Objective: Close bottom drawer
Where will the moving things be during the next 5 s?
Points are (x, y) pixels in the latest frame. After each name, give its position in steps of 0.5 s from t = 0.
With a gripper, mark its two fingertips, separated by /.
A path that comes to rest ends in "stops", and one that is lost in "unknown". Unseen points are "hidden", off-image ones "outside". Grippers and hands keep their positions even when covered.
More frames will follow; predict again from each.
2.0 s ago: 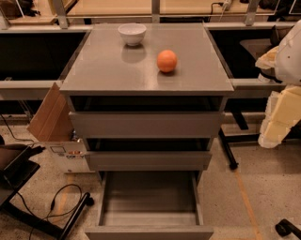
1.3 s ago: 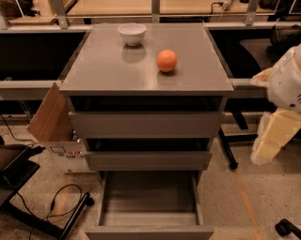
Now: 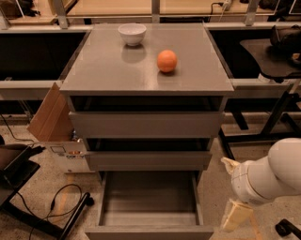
gray drawer: (150, 206) (150, 206) (150, 206) (150, 206) (150, 206) (150, 206) (150, 206) (150, 205) (150, 200) (149, 191) (149, 184)
robot gripper with yellow fingers: (222, 159)/(225, 229) (211, 188)/(208, 237) (199, 214)/(195, 236) (189, 231)/(188, 235) (185, 238)/(185, 238) (178, 238)/(179, 238) (168, 238)/(168, 238) (161, 238)/(161, 238) (152, 238)/(153, 238) (148, 227)/(149, 231) (144, 216)/(145, 220)

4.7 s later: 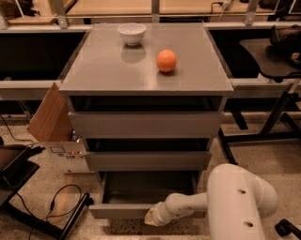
gray drawer: (149, 189) (149, 182) (149, 180) (149, 178) (149, 174) (149, 171) (149, 168) stops
robot gripper with yellow fingers: (145, 219)/(146, 223) (144, 215)/(144, 218) (143, 213)/(144, 217) (145, 211)/(145, 214) (148, 203)/(148, 206) (151, 195)/(151, 198) (154, 187)/(155, 190) (156, 188)/(157, 191) (163, 189)/(163, 193) (178, 175)/(179, 179) (189, 161)/(190, 165)

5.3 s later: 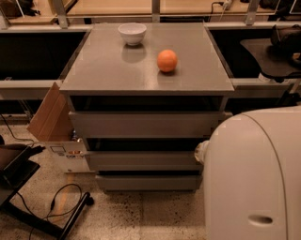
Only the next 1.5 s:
robot gripper with yellow fingers: (195, 152)/(196, 157) (202, 151)/(203, 156) (210, 156)/(210, 160) (217, 160)/(218, 165)

